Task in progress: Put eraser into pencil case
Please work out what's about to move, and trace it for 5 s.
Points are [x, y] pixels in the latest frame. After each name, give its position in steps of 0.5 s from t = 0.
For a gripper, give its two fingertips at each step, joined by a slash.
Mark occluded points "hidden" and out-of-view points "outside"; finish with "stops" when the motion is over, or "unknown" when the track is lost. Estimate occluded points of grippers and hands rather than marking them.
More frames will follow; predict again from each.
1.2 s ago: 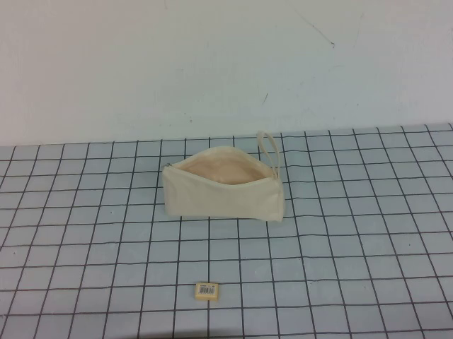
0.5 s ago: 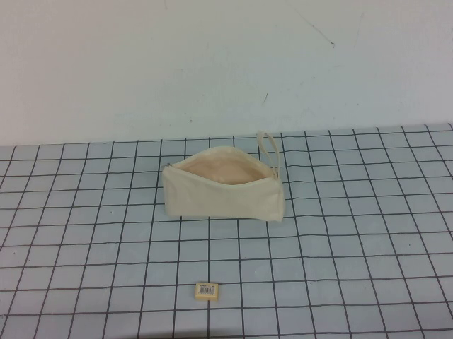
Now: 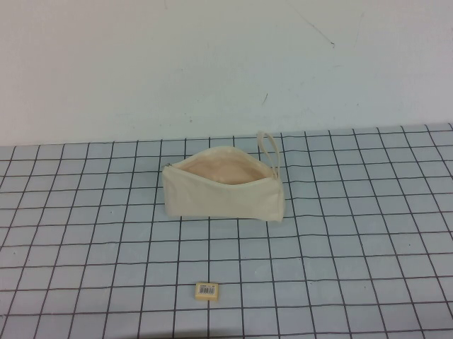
small yellow eraser with barcode: [207, 291] [207, 291] [207, 291] [207, 291] [207, 291] [207, 291] [207, 291] [206, 292] [205, 294] [188, 243] hidden
robot's right gripper: outside outside outside outside [395, 231]/[395, 231] [254, 270]/[255, 247] [207, 290]/[207, 260] [205, 307]/[205, 278] [205, 301]/[205, 288] [188, 250]/[189, 236] [209, 161]/[219, 141]

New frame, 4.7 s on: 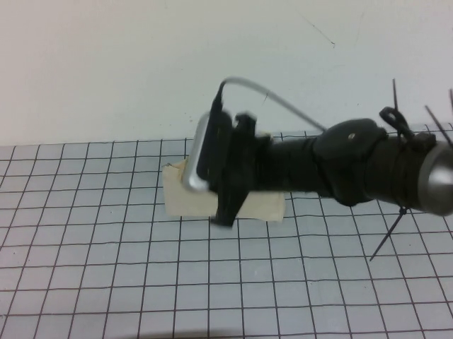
robot's right gripper: [190, 178]/[194, 164] [215, 164]/[236, 136] [253, 50]/[253, 50] [347, 85]/[348, 85] outside outside outside outside outside outside outside

